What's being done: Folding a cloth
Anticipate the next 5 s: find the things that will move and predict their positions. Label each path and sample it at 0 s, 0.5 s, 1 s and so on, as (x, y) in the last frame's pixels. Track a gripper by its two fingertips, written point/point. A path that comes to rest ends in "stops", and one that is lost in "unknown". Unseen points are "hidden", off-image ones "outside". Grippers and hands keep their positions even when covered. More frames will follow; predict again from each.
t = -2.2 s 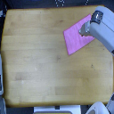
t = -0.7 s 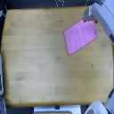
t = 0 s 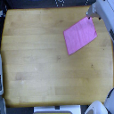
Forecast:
pink cloth: (80, 35) (80, 35) (80, 35) (80, 35) (80, 35) (80, 35) (80, 35) (80, 34) (80, 34) (79, 34) (77, 35)
robot gripper: (89, 18)/(100, 19) (90, 19)/(101, 19) (91, 19)/(101, 20) (90, 22)/(100, 23) (89, 24)/(98, 24) (88, 25)/(97, 26) (87, 26)/(95, 27) (87, 28)/(92, 28) (88, 28)/(91, 28) (87, 26)/(89, 26) (86, 24)/(88, 24)

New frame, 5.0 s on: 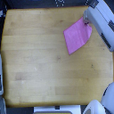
pink cloth: (77, 35) (74, 39) (70, 43) (66, 44) (64, 45) (64, 45) (64, 45) (64, 44) (63, 43) stops
robot gripper: (86, 24)/(88, 24) (80, 30)/(81, 30) (73, 36)/(75, 36) (66, 38)/(68, 38) (63, 38)/(64, 38) (63, 38)/(65, 39) (62, 38)/(66, 38) (60, 36)/(66, 37) (59, 33)/(67, 35) (60, 27)/(69, 28) (65, 18)/(76, 19)

